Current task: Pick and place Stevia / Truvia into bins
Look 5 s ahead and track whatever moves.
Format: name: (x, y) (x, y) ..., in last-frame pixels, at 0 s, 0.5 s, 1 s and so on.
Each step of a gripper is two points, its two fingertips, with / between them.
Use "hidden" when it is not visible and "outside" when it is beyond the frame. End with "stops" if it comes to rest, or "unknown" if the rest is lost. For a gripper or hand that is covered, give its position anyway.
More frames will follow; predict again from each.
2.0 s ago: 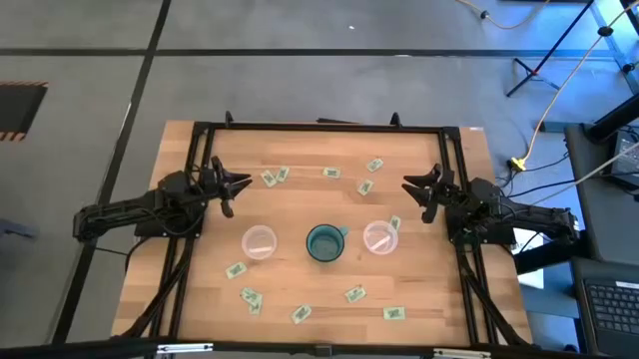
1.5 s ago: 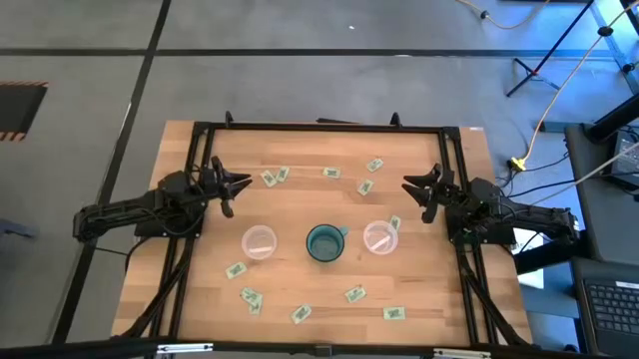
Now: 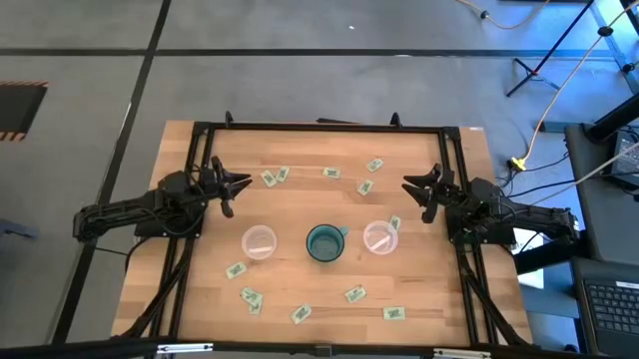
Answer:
robot's right gripper: (402, 185)/(404, 178) (402, 185)/(404, 178) (402, 185)/(404, 178) (402, 185)/(404, 178) (402, 185)/(404, 178) (403, 192)/(405, 187) (403, 209)/(406, 206) (399, 219)/(402, 215) (399, 220)/(402, 216) (402, 217)/(402, 217) (408, 204)/(408, 204)

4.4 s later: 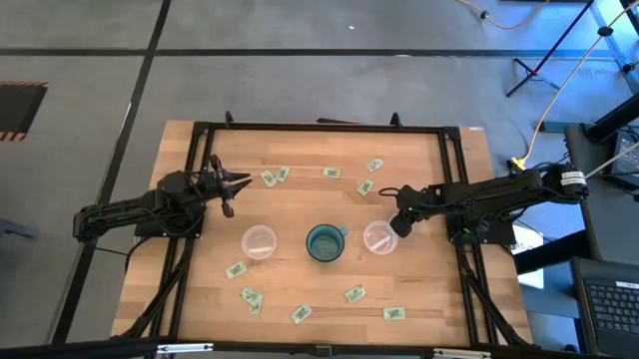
green and white sweetener packet: (393, 222) (390, 218) (387, 214) hidden hidden (378, 241) stops
robot's right gripper: (401, 218)/(402, 217) (404, 209)/(404, 209) (393, 202)/(393, 202) (384, 233)/(384, 233) (384, 236)/(384, 235) (378, 225)/(379, 218) (375, 201)/(377, 194) (372, 176)/(376, 171) (370, 182)/(374, 178) (370, 186)/(373, 182) (374, 185)/(374, 185)

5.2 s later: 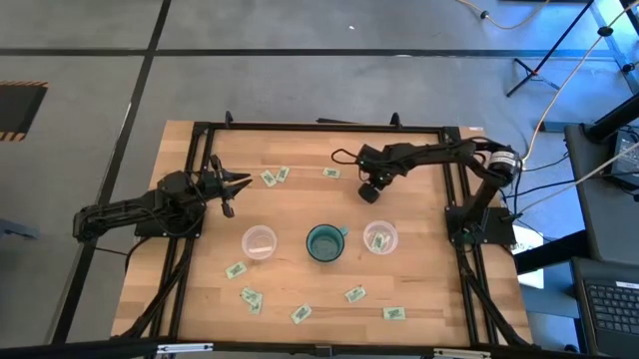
green and white sweetener packet: hidden (374, 201) hidden hidden (378, 239) stops
robot's left gripper: (251, 176)/(252, 180) (251, 176)/(252, 180) (251, 176)/(252, 180) (251, 176)/(252, 180) (251, 176)/(252, 180) (251, 179)/(252, 185) (252, 193)/(250, 204) (246, 221)/(247, 230) (234, 247)/(238, 255) (234, 260)/(238, 268) (238, 262)/(241, 267)
robot's right gripper: (376, 185)/(376, 184) (379, 199)/(379, 199) (380, 231)/(380, 231) (380, 234)/(381, 231) (382, 217)/(383, 211) (384, 204)/(385, 198) (383, 195)/(385, 189) stops

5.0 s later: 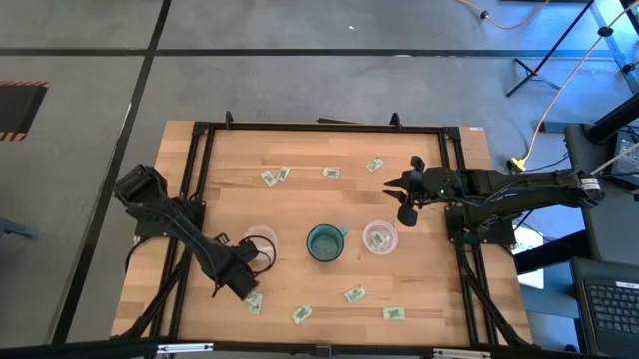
robot's left gripper: (238, 262)/(241, 267) (237, 264)/(241, 269) (237, 267)/(239, 270) (237, 266)/(238, 267) (236, 268)/(236, 268) (243, 263)/(243, 263) (259, 239)/(260, 239) (262, 240)/(262, 242) (270, 247)/(271, 252) (268, 272)/(266, 279) (257, 287)/(256, 293)

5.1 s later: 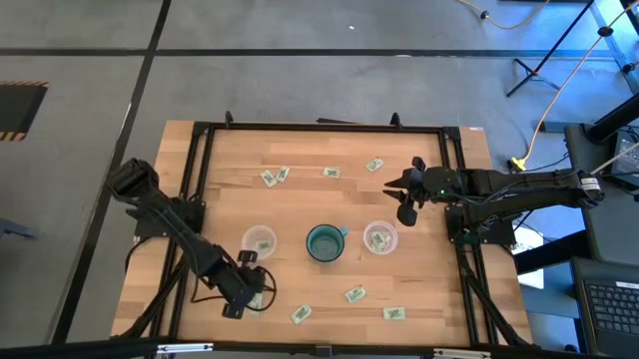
robot's left gripper: (256, 289)/(255, 294) (252, 292)/(250, 297) (251, 293)/(250, 297) (248, 294)/(248, 294) (265, 266)/(265, 266) (264, 242)/(264, 243) (260, 245)/(260, 245) (260, 242)/(261, 246) (266, 281)/(265, 286) (264, 295)/(262, 299) (261, 297)/(258, 300)

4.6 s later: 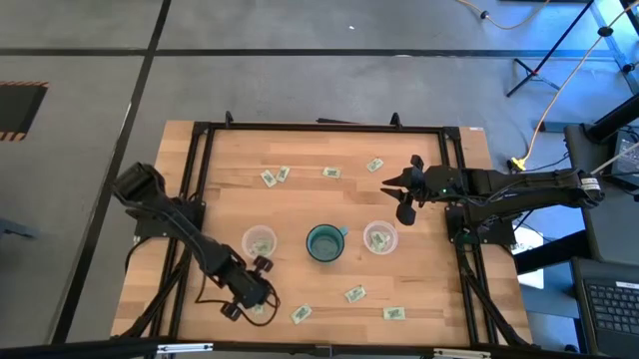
green and white sweetener packet: (257, 303) (257, 303) hidden hidden hidden hidden hidden (264, 242) stops
robot's left gripper: (262, 296)/(259, 300) (260, 297)/(258, 300) (258, 297)/(258, 298) (262, 288)/(262, 288) (265, 242)/(265, 242) (262, 239)/(262, 239) (261, 235)/(262, 239) (264, 214)/(266, 219) (271, 217)/(271, 222) stops
robot's right gripper: (381, 190)/(382, 184) (381, 190)/(382, 184) (381, 190)/(382, 184) (381, 190)/(382, 184) (381, 190)/(382, 184) (381, 190)/(382, 184) (381, 190)/(382, 184) (371, 211)/(370, 204) (361, 268)/(359, 261) (356, 291)/(355, 284) (358, 298)/(357, 292)

